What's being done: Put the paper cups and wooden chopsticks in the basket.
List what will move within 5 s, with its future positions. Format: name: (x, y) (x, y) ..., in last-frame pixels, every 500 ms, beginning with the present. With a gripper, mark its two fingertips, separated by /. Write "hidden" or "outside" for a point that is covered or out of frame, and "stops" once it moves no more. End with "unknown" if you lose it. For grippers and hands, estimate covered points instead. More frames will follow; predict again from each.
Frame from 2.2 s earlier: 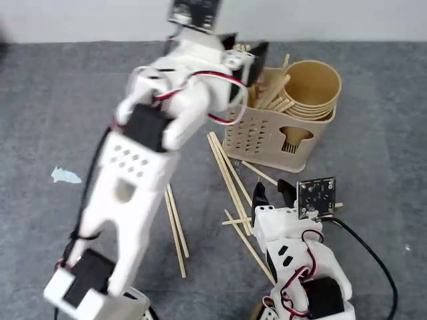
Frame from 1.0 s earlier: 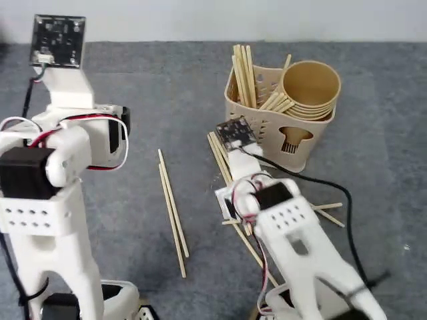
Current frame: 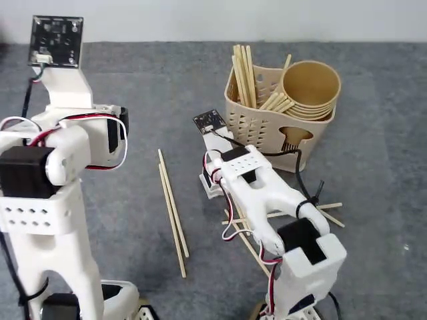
wooden chopstick: (173, 203) (173, 203) (173, 203) (173, 203) (173, 203) (173, 203) (173, 203) (173, 203) (173, 203) (164, 203) (155, 194)
wooden chopstick: (172, 221) (172, 221) (172, 221) (172, 221) (172, 221) (172, 221) (172, 221) (172, 221) (172, 221) (160, 221) (150, 222)
wooden chopstick: (228, 185) (222, 185) (217, 187) (218, 189) (226, 229) stops
wooden chopstick: (232, 183) (220, 185) (211, 182) (207, 164) (200, 132) (218, 119) (239, 109) (242, 116) (242, 123) (243, 121) (250, 108)
wooden chopstick: (235, 180) (225, 182) (215, 180) (210, 162) (203, 128) (222, 116) (243, 105) (246, 113) (246, 120) (247, 119) (254, 106)
wooden chopstick: (282, 214) (282, 213) (296, 239) (292, 240) stops
left gripper: (109, 118)/(125, 116) (109, 118)/(125, 116) (109, 118)/(125, 116) (110, 122)/(127, 120) (111, 125)/(128, 123) (118, 142)/(136, 141) (125, 160)/(145, 160) (145, 174)/(164, 175) (159, 182)/(179, 184) (158, 182)/(171, 184) (155, 173)/(162, 175)
right gripper: (213, 173)/(232, 166) (213, 170)/(225, 165) (207, 168)/(216, 163) (202, 158)/(211, 153) (197, 136)/(206, 132) (215, 129)/(226, 124) (234, 124)/(248, 119) (239, 136)/(252, 131) (240, 146)/(252, 141) (240, 147)/(253, 142) (246, 132)/(260, 127)

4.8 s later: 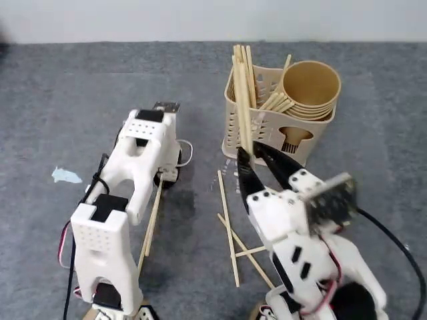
wooden chopstick: (157, 203) (151, 182) (146, 161) (145, 157) (143, 117) (179, 84) (224, 55) (242, 55) (244, 74) (246, 93) (246, 93)
wooden chopstick: (244, 120) (259, 90) (274, 59) (259, 48) (254, 81) (254, 91) stops
wooden chopstick: (248, 119) (263, 88) (278, 57) (262, 46) (262, 85) (262, 101) (260, 108) stops
left gripper: (157, 181)/(164, 184) (151, 160)/(158, 161) (144, 138)/(151, 139) (143, 133)/(150, 134) (141, 93)/(149, 94) (175, 55)/(182, 55) (217, 20)/(225, 19) (231, 9)/(243, 9) (228, 15)/(245, 17) (224, 21)/(248, 25) (156, 47)/(177, 51)
right gripper: (241, 148)/(254, 142) (254, 108)/(268, 104) (267, 69)/(281, 66) (252, 49)/(266, 47) (251, 64)/(280, 58) (251, 106)/(275, 101) (251, 153)/(262, 150) (251, 171)/(257, 170) (252, 171)/(258, 170) (253, 171)/(259, 169) (245, 187)/(252, 184)

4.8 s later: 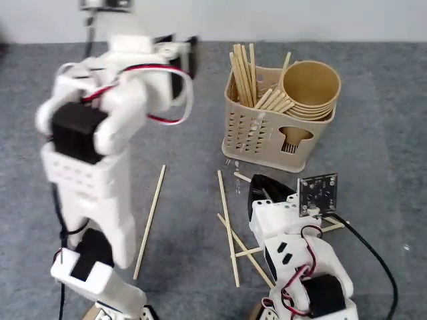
wooden chopstick: (228, 228) (228, 228) (228, 228) (227, 226) (224, 220) (212, 189) (199, 135) (222, 70) (262, 30) (281, 19) (278, 23)
wooden chopstick: (252, 259) (252, 259) (252, 259) (249, 257) (245, 253) (234, 233) (218, 186) (226, 118) (252, 82) (265, 74) (265, 75)
wooden chopstick: (291, 240) (291, 240) (291, 240) (290, 240) (289, 240) (289, 247) (298, 273) (300, 278) stops
left gripper: (173, 35)/(196, 37) (130, 65)/(149, 71) (101, 103)/(117, 107) (99, 113)/(114, 115) (93, 122)/(106, 124) (76, 136)/(90, 137) (85, 155)/(100, 155) (92, 178)/(108, 179) (108, 192)/(125, 196) (116, 195)/(133, 199) (118, 195)/(135, 199)
right gripper: (254, 177)/(260, 175) (232, 201)/(239, 198) (218, 217)/(235, 208) (215, 213)/(226, 207) (211, 206)/(217, 202) (203, 183)/(210, 179) (196, 141)/(205, 135) (214, 68)/(227, 65) (255, 18)/(269, 17) (278, 3)/(291, 3) (275, 0)/(288, 0)

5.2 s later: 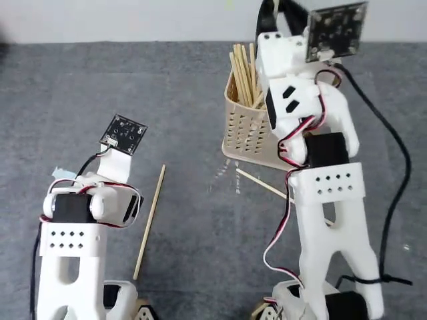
wooden chopstick: (150, 222) (150, 222) (150, 222) (150, 222) (150, 222) (143, 219) (138, 179) (158, 105) (198, 61) (220, 76) (242, 92)
wooden chopstick: (273, 27) (273, 75) (274, 85) stops
wooden chopstick: (263, 77) (260, 98) (259, 103) stops
left gripper: (118, 195)/(135, 199) (118, 195)/(135, 199) (127, 190)/(144, 195) (139, 184)/(155, 190) (147, 186)/(163, 194) (155, 188)/(162, 193) (146, 153)/(153, 156) (154, 79)/(162, 80) (182, 21)/(196, 22) (191, 24)/(216, 27) (200, 28)/(237, 32)
right gripper: (269, 0)/(282, 0) (272, 26)/(296, 23) (276, 71)/(295, 68) (280, 121)/(291, 119) (284, 145)/(290, 144) (284, 145)/(291, 144) (288, 152)/(294, 151) (289, 171)/(296, 169) (284, 181)/(293, 180) (286, 176)/(298, 176) (287, 170)/(303, 173)

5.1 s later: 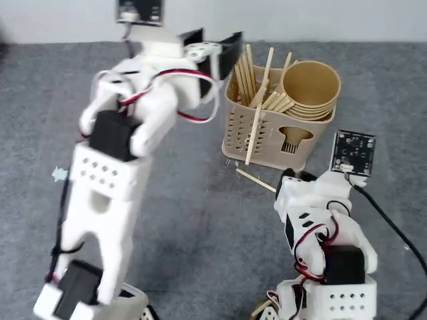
wooden chopstick: (260, 106) (259, 106) (258, 105) (254, 104) (250, 102) (248, 88) (261, 61) (271, 45) (259, 43) (236, 61) (218, 80)
left gripper: (202, 29)/(241, 33) (180, 50)/(214, 52) (158, 70)/(187, 71) (153, 75)/(181, 75) (153, 75)/(181, 75) (153, 75)/(181, 75) (154, 77)/(182, 78) (155, 81)/(183, 83) stops
right gripper: (288, 169)/(304, 172) (268, 151)/(286, 152) (249, 132)/(268, 133) (243, 128)/(259, 128) (241, 128)/(252, 128) (242, 125)/(250, 124) (254, 103)/(263, 103) (264, 74)/(273, 73) (253, 70)/(262, 68) (248, 73)/(268, 67) (247, 79)/(272, 70)

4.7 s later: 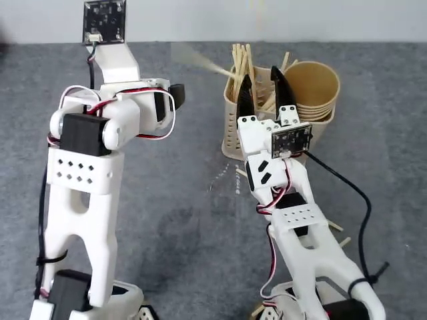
wooden chopstick: (223, 72) (215, 85) (213, 91) (213, 91) (213, 91) (213, 90) (213, 90) (205, 88) (191, 70) (198, 42) (236, 53)
left gripper: (156, 84)/(183, 85) (156, 84)/(183, 85) (123, 90)/(149, 92) (157, 108)/(180, 116) (180, 109)/(202, 117) (189, 108)/(214, 119) (195, 105)/(214, 114) (195, 97)/(205, 101) (187, 71)/(193, 73) (194, 37)/(202, 38) (232, 53)/(239, 55)
right gripper: (247, 75)/(274, 67) (247, 81)/(271, 73) (249, 109)/(272, 104) (285, 142)/(307, 143) (303, 157)/(324, 161) (305, 159)/(326, 164) (303, 161)/(324, 166) (302, 163)/(323, 167) (301, 164)/(321, 168) (300, 165)/(320, 170) (298, 167)/(319, 172)

